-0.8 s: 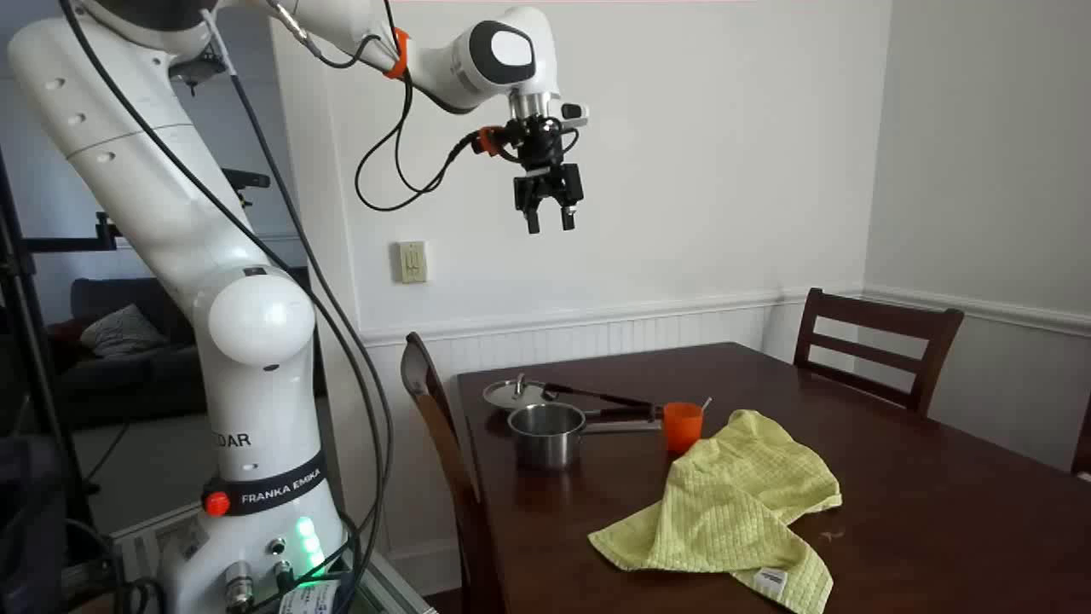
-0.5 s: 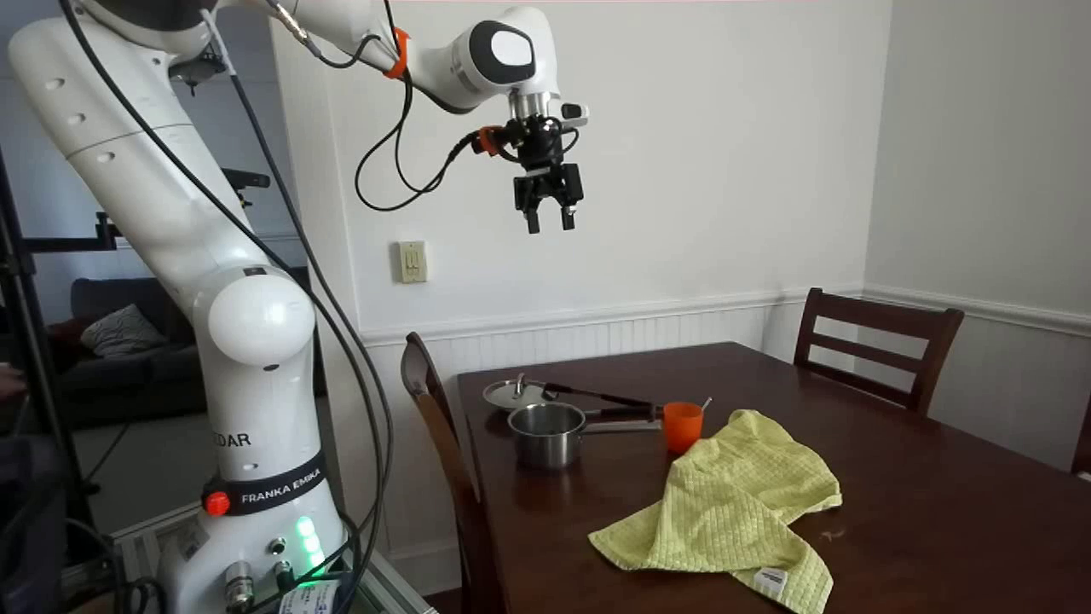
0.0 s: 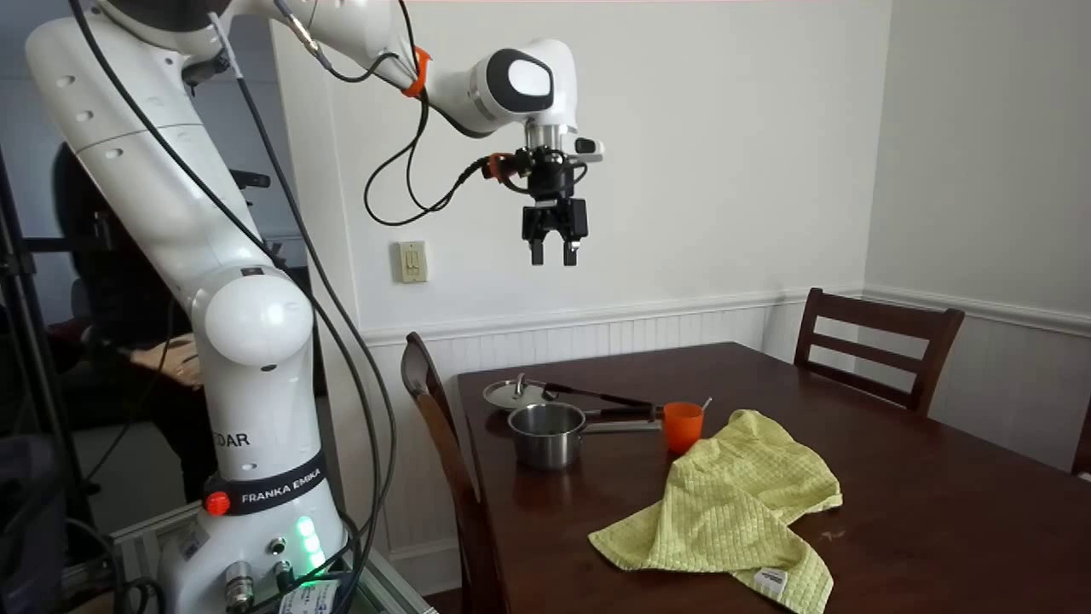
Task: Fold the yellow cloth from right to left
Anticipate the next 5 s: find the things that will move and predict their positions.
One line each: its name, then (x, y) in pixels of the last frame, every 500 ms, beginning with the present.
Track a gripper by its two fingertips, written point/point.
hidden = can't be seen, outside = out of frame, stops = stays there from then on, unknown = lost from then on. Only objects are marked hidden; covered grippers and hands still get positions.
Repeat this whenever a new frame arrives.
yellow cloth: (733, 510) (733, 510) (733, 510) (733, 510) (733, 510) (733, 510) (733, 510) (735, 510) (778, 543) (821, 553) (865, 553)
gripper: (571, 264)/(541, 264) (577, 357)/(553, 344) (580, 371)/(558, 353) (668, 475)/(651, 440) (762, 558)/(748, 516) (755, 566)/(756, 520) (793, 610)/(802, 561) (801, 608)/(807, 582) outside outside (1024, 500)/(1025, 497)

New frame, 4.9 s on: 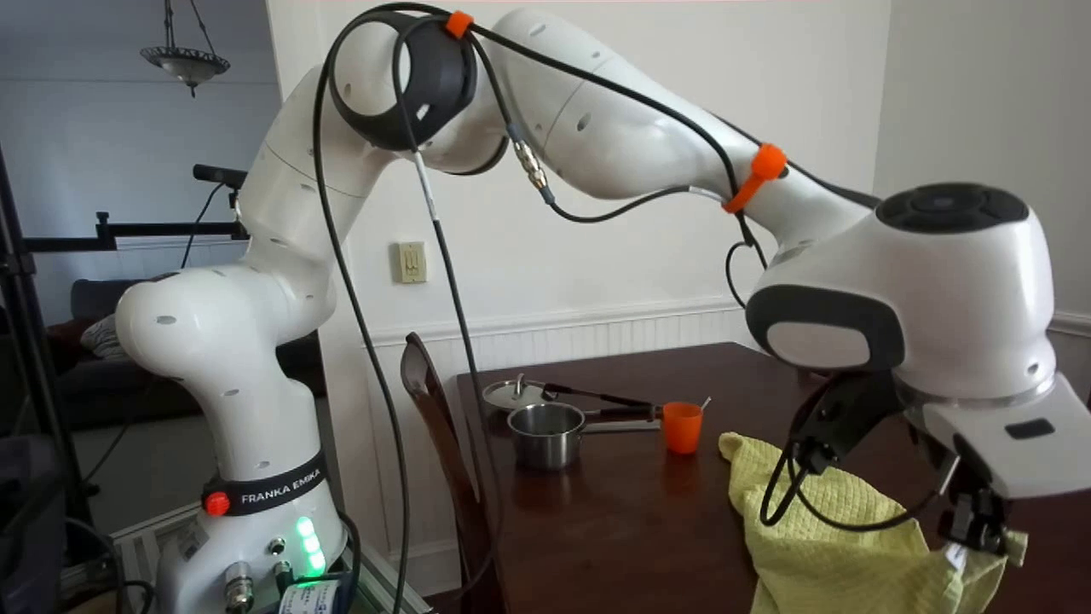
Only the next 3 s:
yellow cloth: (852, 558) (900, 539) (948, 519) (940, 478) (898, 440) (820, 432) (808, 443)
gripper: (991, 552)/(992, 549) (1032, 401)/(1033, 398) (1015, 394)/(1017, 392) (1012, 375)/(1014, 373) (874, 264)/(875, 262) (799, 299)/(800, 298) (761, 321)/(761, 320)

